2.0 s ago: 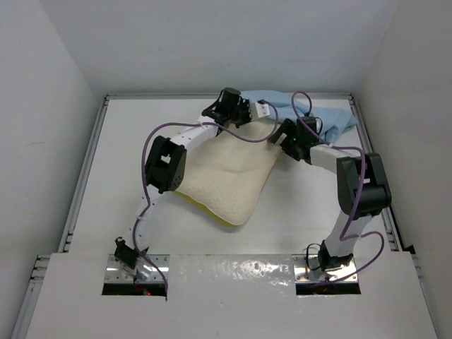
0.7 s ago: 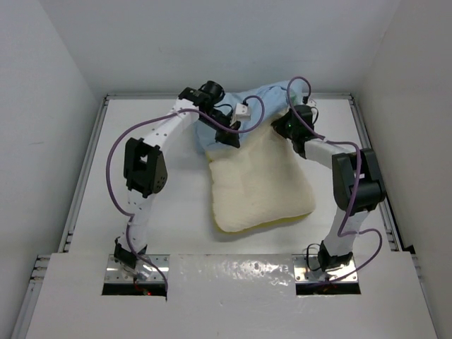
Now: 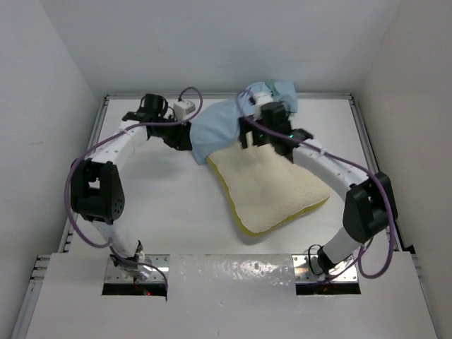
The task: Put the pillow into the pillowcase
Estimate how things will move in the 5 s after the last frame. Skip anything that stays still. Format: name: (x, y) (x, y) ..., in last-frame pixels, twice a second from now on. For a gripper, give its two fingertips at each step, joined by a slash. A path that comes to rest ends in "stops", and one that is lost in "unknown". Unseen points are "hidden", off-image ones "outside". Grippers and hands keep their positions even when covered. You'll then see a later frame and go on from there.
cream pillow with yellow edge: (267, 171) (267, 171) (266, 167) (259, 150) (251, 142) (249, 143) (245, 147) (211, 173) (210, 175) (213, 170) (203, 177)
blue and green pillowcase: (237, 118) (238, 117) (239, 115) (220, 111) (194, 121) (184, 131) (189, 132) (202, 120) (206, 117) (206, 110) (211, 112)
robot's left gripper: (187, 145)/(192, 148) (192, 155)/(204, 159) (208, 157)/(208, 157) (206, 152)/(206, 153) (198, 168)/(200, 174) (195, 99)/(207, 107) (206, 105)/(210, 107) (220, 119)/(220, 120) (226, 116)/(232, 122) (225, 110)/(226, 111) (239, 100)/(239, 100)
robot's right gripper: (241, 138)/(261, 132) (222, 178)/(243, 166) (231, 169)/(232, 168) (225, 126)/(226, 126) (208, 150)/(227, 149) (238, 88)/(260, 88) (239, 118)/(243, 118) (228, 158)/(245, 155) (235, 137)/(249, 143) (238, 132)/(238, 132) (228, 140)/(229, 139)

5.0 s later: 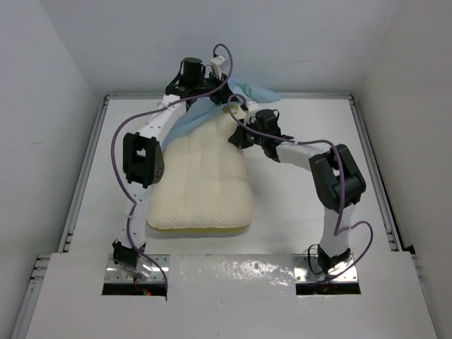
cream pillow with yellow edge: (203, 177) (202, 182) (201, 187) (199, 192) (200, 196) (196, 199) (201, 192) (201, 192) (199, 192) (197, 192) (199, 177)
blue and green pillowcase: (210, 112) (213, 116) (213, 120) (213, 123) (215, 124) (216, 123) (217, 124) (213, 127) (211, 126) (209, 126) (221, 119)
robot's left gripper: (238, 99)/(239, 99) (243, 125)/(243, 126) (232, 146)/(232, 147) (231, 137)/(233, 141) (236, 146)/(237, 147) (242, 144)/(242, 145) (236, 148)/(236, 149) (219, 146)/(222, 161) (217, 174)/(211, 194) (213, 211)/(199, 231) (204, 198)/(204, 199)
robot's right gripper: (229, 140)/(230, 139) (226, 135)/(227, 134) (240, 143)/(253, 143) (237, 139)/(245, 142) (237, 152)/(244, 154) (230, 152)/(230, 152) (235, 145)/(236, 145) (250, 142)/(252, 141) (258, 151)/(270, 150) (249, 142)/(257, 142) (252, 151)/(252, 151)

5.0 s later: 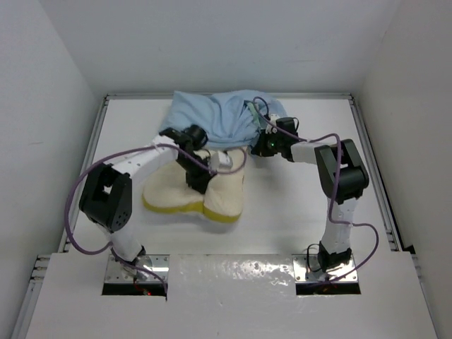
cream pillow with yellow edge: (199, 177) (215, 138) (217, 140) (240, 180) (242, 182) (243, 203) (266, 214) (266, 214) (262, 214) (256, 203) (257, 167)
blue and green pillowcase: (222, 119) (288, 121) (295, 137) (313, 151) (314, 152) (301, 149) (288, 143) (288, 143) (289, 143) (289, 141) (286, 127)
robot's left gripper: (204, 190)/(204, 192) (198, 131)/(199, 132) (210, 133)/(211, 135) (223, 149)/(231, 168) (178, 121)/(194, 127) (159, 136)/(173, 139) (185, 182)/(195, 189) (202, 166)/(214, 171) (220, 174)/(221, 174) (218, 170)/(218, 170) (209, 154)/(209, 155)
robot's right gripper: (252, 152)/(252, 152) (247, 173)/(247, 172) (231, 163)/(231, 163) (255, 185)/(271, 177) (241, 151)/(242, 151) (224, 205)/(225, 205) (241, 194)/(250, 189) (229, 192)/(252, 186) (223, 192)/(243, 190) (235, 166)/(236, 167) (250, 129)/(251, 129)

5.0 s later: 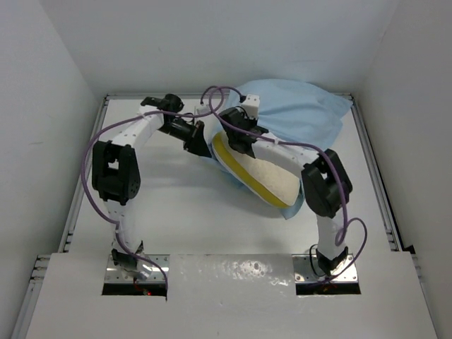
cream pillow with yellow edge: (258, 167) (238, 168) (235, 171) (235, 171) (221, 97) (221, 57) (212, 62) (240, 59) (231, 92) (182, 145) (185, 145)
blue and green pillowcase: (286, 127) (276, 129) (269, 130) (268, 130) (235, 114) (207, 110) (199, 112) (244, 77) (240, 111) (196, 146) (199, 146)
robot's left gripper: (211, 157)/(211, 157) (188, 157)/(188, 157) (185, 165)/(186, 165) (184, 164)/(185, 165) (176, 83)/(177, 84) outside outside outside (181, 36)/(182, 36) (104, 90)/(120, 84) (107, 156)/(121, 153)
robot's right gripper: (250, 128)/(251, 128) (224, 135)/(248, 130) (272, 204)/(287, 204) (272, 209)/(280, 209) (268, 127)/(269, 127) (317, 34)/(318, 34) (298, 15)/(299, 15) (315, 25)/(317, 25) (220, 87)/(221, 87) (171, 175)/(177, 158) (209, 152)/(227, 142)

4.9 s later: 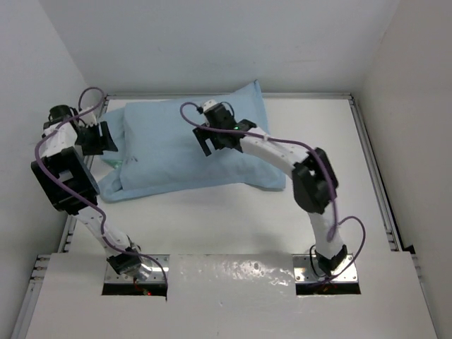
cream pillow with yellow edge: (182, 145) (204, 145) (228, 147) (229, 148) (233, 148) (258, 139) (247, 144) (244, 147) (242, 148) (239, 149) (228, 141)
blue and green pillowcase: (196, 146) (216, 147) (237, 150) (238, 150) (241, 149) (266, 141) (256, 144) (253, 146) (250, 148) (245, 150) (237, 144)
robot's left gripper: (105, 152)/(118, 149) (135, 160)/(142, 161) (145, 152)/(156, 154) (164, 147)/(182, 151) (171, 143)/(172, 144) (153, 143)/(154, 144) (160, 136)/(169, 138) (175, 150)/(189, 157) (174, 151)/(175, 151) (171, 108)/(172, 108) (186, 113)/(187, 113)
robot's right gripper: (207, 147)/(228, 135) (265, 149)/(266, 149) (257, 125)/(272, 121) (180, 142)/(201, 132) (201, 152)/(206, 150) (236, 135)/(237, 135) (212, 151)/(213, 151) (210, 149)/(211, 149) (211, 150)/(211, 150) (207, 156)/(208, 156) (183, 141)/(184, 141)

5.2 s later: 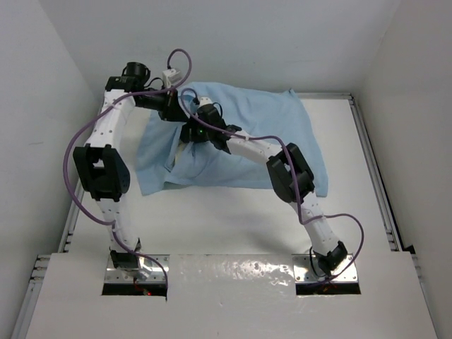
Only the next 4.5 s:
cream pillow with yellow edge: (222, 136) (222, 136) (222, 136) (222, 136) (222, 134) (222, 121) (220, 111) (219, 178) (225, 159) (225, 159)
blue and green pillowcase: (233, 140) (229, 141) (229, 141) (229, 141) (228, 139) (225, 122) (222, 102) (220, 163) (226, 159) (226, 159)
robot's left gripper: (189, 119)/(190, 119) (161, 93)/(162, 93) (153, 111)/(157, 114) (124, 189)/(140, 198) (135, 178)/(141, 183) (114, 116)/(116, 116) (19, 1)/(23, 2) (95, 55)/(97, 55) (104, 127)/(126, 127) (103, 138)/(127, 141)
robot's right gripper: (182, 135)/(195, 134) (208, 113)/(225, 108) (314, 166)/(325, 171) (305, 188)/(325, 199) (307, 192)/(307, 192) (320, 138)/(320, 139) (405, 62)/(406, 63) (360, 86)/(361, 87) (315, 119)/(339, 126) (314, 154)/(340, 162)

